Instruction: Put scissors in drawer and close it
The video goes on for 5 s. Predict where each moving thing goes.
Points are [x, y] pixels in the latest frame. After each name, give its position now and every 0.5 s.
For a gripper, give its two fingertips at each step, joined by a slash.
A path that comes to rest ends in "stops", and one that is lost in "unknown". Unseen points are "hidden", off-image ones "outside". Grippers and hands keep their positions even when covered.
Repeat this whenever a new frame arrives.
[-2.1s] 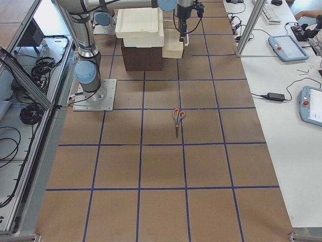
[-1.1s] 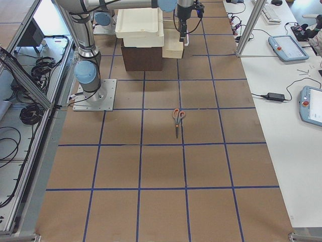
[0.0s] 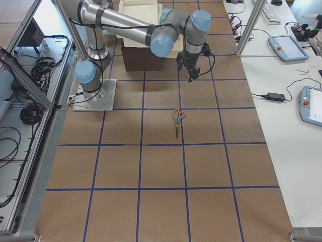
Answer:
orange-handled scissors: [178, 120] [178, 120] [178, 120] [178, 120] [178, 121] [178, 121] [183, 107] [188, 90] [191, 68] [187, 40] [184, 37]
robot's right gripper: [180, 71]/[190, 81] [175, 95]/[188, 103] [174, 112]/[189, 114] [173, 117]/[187, 118] [173, 120]/[186, 121] [174, 122]/[183, 123] [179, 123]/[184, 123] [187, 107]/[192, 108] [192, 66]/[197, 66] [185, 38]/[190, 38] [177, 30]/[181, 31]

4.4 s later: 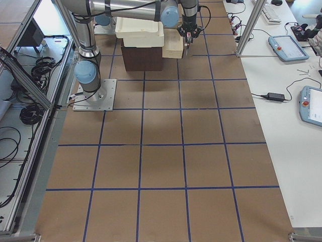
orange-handled scissors: [188, 40] [185, 38] [181, 35] [178, 33] [177, 34] [175, 34] [174, 36] [173, 38] stops
robot's right gripper: [187, 41]/[192, 42] [178, 31]/[182, 31] [176, 30]/[181, 31] [176, 33]/[180, 33] [175, 34]/[179, 34] [173, 32]/[177, 33] [171, 34]/[175, 34] [170, 34]/[176, 34] [174, 29]/[183, 29] [179, 26]/[190, 30] [177, 30]/[184, 38]

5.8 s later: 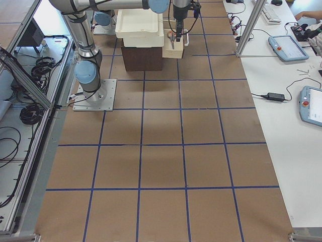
robot's left gripper: outside/[190, 3] [195, 11]/[196, 15] [188, 17]/[190, 22] [185, 18]/[186, 23] [185, 18]/[186, 23] [182, 19]/[183, 24] [180, 17]/[181, 22] [178, 17]/[179, 22] [183, 15]/[184, 20] [182, 18]/[183, 23] [181, 20]/[181, 25]

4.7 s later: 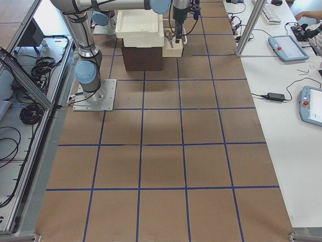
wooden drawer with white handle: [172, 39] [169, 39] [167, 39] [165, 39] [162, 39] [159, 39] [158, 39] [156, 39] stops
robot's left gripper: [182, 19]/[182, 24] [180, 20]/[180, 25] [178, 21]/[179, 26] [176, 22]/[176, 28] [173, 22]/[173, 27] [170, 21]/[170, 26] [167, 20]/[168, 26] [166, 20]/[167, 26] [166, 21]/[167, 26] [166, 21]/[166, 26] [173, 18]/[173, 24]

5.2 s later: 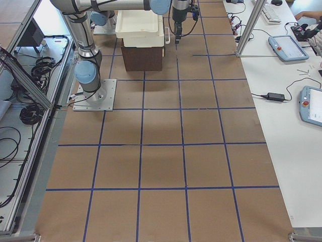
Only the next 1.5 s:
robot's left gripper: [177, 13]/[178, 19] outside/[179, 4] outside outside

